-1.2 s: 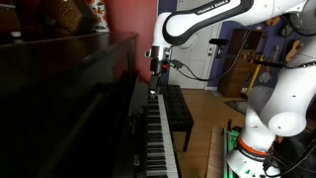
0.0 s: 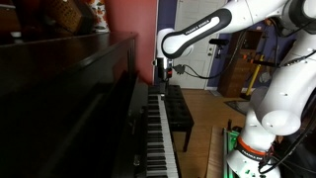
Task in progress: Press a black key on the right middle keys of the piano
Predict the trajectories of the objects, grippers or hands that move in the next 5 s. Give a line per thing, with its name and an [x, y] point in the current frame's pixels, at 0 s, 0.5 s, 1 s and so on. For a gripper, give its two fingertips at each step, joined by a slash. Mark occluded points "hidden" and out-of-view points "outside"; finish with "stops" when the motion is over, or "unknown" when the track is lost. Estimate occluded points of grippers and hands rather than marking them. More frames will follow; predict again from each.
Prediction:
gripper: [166, 95]/[164, 100] [173, 95]/[172, 100] [172, 95]/[171, 100] [168, 100]/[168, 106] [166, 108]/[166, 111] [164, 113]/[164, 113] [161, 113]/[161, 113] [159, 114]/[159, 114] [158, 116]/[158, 116] [158, 115]/[158, 116] [155, 111]/[155, 111]

